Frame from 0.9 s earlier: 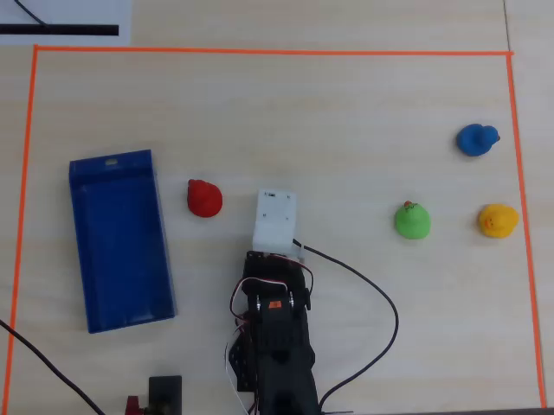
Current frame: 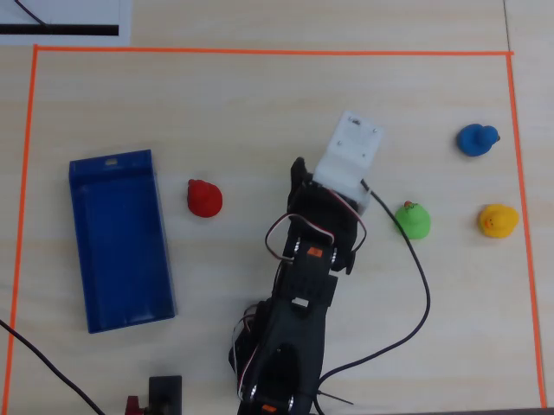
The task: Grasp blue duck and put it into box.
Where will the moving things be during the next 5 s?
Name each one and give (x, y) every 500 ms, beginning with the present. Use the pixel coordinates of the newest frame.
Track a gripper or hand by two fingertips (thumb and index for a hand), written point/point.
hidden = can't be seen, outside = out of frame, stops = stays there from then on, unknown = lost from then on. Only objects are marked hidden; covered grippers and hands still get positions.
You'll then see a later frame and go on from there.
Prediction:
blue rubber duck: (477, 139) (477, 139) (477, 139) (477, 139) (477, 139) (477, 139) (468, 139) (364, 109) hidden hidden (143, 283)
human hand: outside outside outside outside (14, 195)/(2, 180) (30, 195)/(13, 180) outside outside outside outside outside
gripper: (330, 175)/(307, 162) (468, 126)/(441, 95) outside/(541, 55) outside/(546, 82) (542, 133)/(523, 100) (509, 144)/(492, 115) (476, 141)/(470, 131) (425, 101)/(422, 94) (175, 159)/(168, 156) (104, 228)/(89, 228) (196, 162)/(186, 160)

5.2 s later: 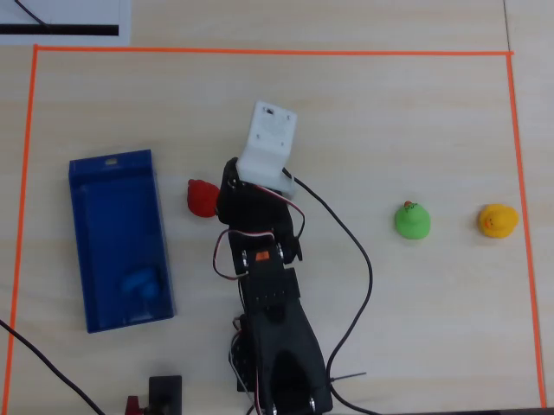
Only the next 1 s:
gripper: (241, 159)/(241, 159) (264, 210)/(264, 210) (270, 257)/(268, 257)

